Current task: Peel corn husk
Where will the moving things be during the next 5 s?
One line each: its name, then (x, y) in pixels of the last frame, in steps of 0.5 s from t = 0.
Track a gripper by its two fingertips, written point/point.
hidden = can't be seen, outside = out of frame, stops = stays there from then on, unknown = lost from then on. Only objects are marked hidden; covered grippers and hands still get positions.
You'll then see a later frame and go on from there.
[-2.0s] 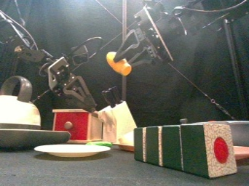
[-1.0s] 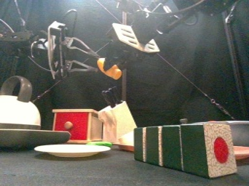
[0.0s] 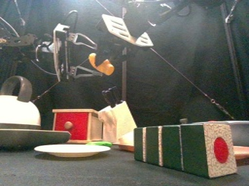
yellow toy corn cob: (101, 64) (101, 64) (100, 67) (96, 72) (83, 73) (57, 61) (54, 56) (56, 59) (55, 60) (54, 61) (56, 59)
green toy corn husk: hidden hidden hidden hidden (92, 72) (67, 62) (65, 58) (68, 61) (67, 63) (66, 68) (66, 67)
left gripper: (97, 47)/(102, 75) (96, 52)/(98, 71) (99, 56)/(98, 73) (100, 65)/(94, 75) (84, 66)/(80, 70) (51, 57)/(54, 59) (46, 51)/(50, 54) (49, 54)/(53, 57) (48, 56)/(52, 59) (48, 57)/(52, 60) (50, 57)/(54, 59)
right gripper: (96, 64)/(107, 62) (97, 65)/(107, 62) (92, 62)/(113, 63) (95, 55)/(117, 61) (93, 55)/(111, 67) (80, 49)/(96, 63) (61, 49)/(78, 68) (56, 46)/(74, 67) (61, 54)/(72, 64) (63, 60)/(70, 68) (71, 75)/(75, 78)

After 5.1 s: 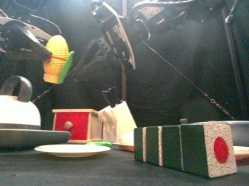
yellow toy corn cob: (56, 59) (53, 64) (53, 36) (51, 36) (49, 36) (45, 36) (48, 37) (54, 39) (55, 41) (56, 42) (58, 44)
green toy corn husk: (66, 67) (63, 72) (63, 42) (62, 43) (60, 44) (58, 46) (56, 50) (54, 53) (55, 55) (57, 56) (58, 58)
left gripper: (51, 57)/(54, 59) (48, 63)/(51, 64) (47, 30)/(51, 35) (45, 29)/(49, 35) (43, 29)/(47, 35) (40, 29)/(44, 35) (43, 31)/(46, 37) (50, 35)/(50, 40) (51, 36)/(51, 41) (53, 38)/(52, 43) (54, 39)/(53, 44)
right gripper: (73, 78)/(75, 80) (89, 83)/(92, 86) (82, 56)/(91, 65) (71, 44)/(81, 56) (59, 32)/(71, 47) (53, 32)/(64, 45) (57, 41)/(64, 50) (61, 55)/(66, 59) (62, 57)/(67, 62) (64, 61)/(68, 66) (65, 67)/(70, 70)

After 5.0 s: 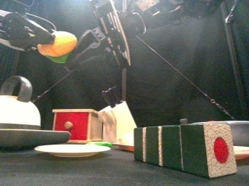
yellow toy corn cob: (58, 44) (49, 25) (48, 3) (67, 16) (73, 25) (73, 25) (73, 26) (74, 27) stops
green toy corn husk: (58, 58) (52, 37) (52, 13) (68, 24) (73, 33) (73, 34) (73, 35) (74, 36) (74, 36) (74, 37) (74, 43)
left gripper: (54, 39)/(53, 44) (42, 19)/(44, 26) (42, 0)/(45, 7) (69, 9)/(65, 23) (76, 15)/(71, 34) (77, 16)/(71, 35) (77, 17)/(72, 36) stops
right gripper: (65, 67)/(70, 71) (83, 84)/(85, 86) (90, 73)/(93, 76) (87, 39)/(91, 44) (87, 27)/(93, 35) (87, 27)/(94, 37) (81, 31)/(87, 41) (79, 33)/(85, 42) (79, 33)/(85, 42) (79, 34)/(85, 43) (79, 40)/(84, 47)

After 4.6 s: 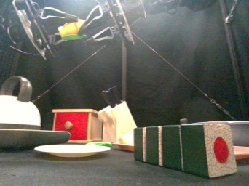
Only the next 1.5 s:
green toy corn husk: (74, 37) (74, 45) (74, 52) (74, 58)
right gripper: (79, 34)/(85, 43) (80, 41)/(84, 48) (80, 49)/(83, 53) (81, 54)/(83, 57)

